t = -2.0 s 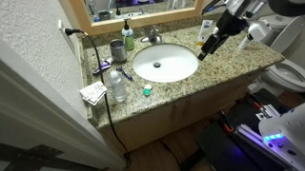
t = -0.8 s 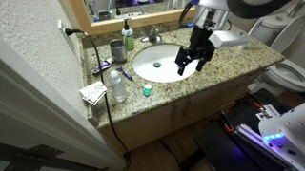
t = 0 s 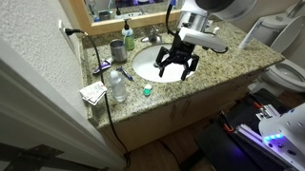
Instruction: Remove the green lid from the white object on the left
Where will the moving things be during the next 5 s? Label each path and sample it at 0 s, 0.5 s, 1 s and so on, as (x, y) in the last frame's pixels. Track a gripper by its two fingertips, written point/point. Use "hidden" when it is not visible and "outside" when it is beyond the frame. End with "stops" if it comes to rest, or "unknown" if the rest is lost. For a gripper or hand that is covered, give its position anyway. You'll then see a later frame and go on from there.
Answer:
gripper: (182, 79)/(162, 76) (177, 83)/(157, 78) (168, 90)/(149, 85) (165, 91)/(147, 86) (162, 95)/(144, 90) (159, 94)/(142, 89) (159, 94)/(142, 88) (161, 95)/(144, 90) (160, 96)/(144, 91) (155, 96)/(148, 94) (154, 96)/(149, 95)

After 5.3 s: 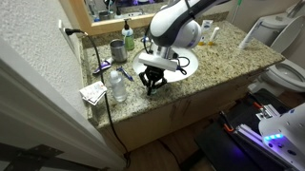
gripper: (149, 95)/(149, 95) (164, 91)/(154, 91) (172, 84)/(156, 85) (167, 83)/(151, 90) (164, 84)/(148, 91) (164, 85)/(149, 92) (161, 88)/(152, 92) (157, 90)/(156, 91) (154, 90)/(154, 90) (156, 89)/(150, 92) (161, 87)/(149, 93)

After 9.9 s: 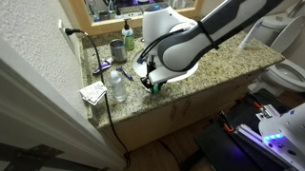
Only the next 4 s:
green lid: (155, 88) (154, 89) (154, 89) (154, 89) (155, 89) (154, 88) (149, 90) (144, 95) (143, 99)
gripper: (158, 89)/(153, 91) (162, 87)/(149, 92) (160, 88)/(150, 92) (162, 87)/(148, 91) (158, 89)/(152, 91) (157, 89)/(152, 91) (152, 90)/(146, 93) (146, 97)/(141, 99) (147, 99)/(140, 101)

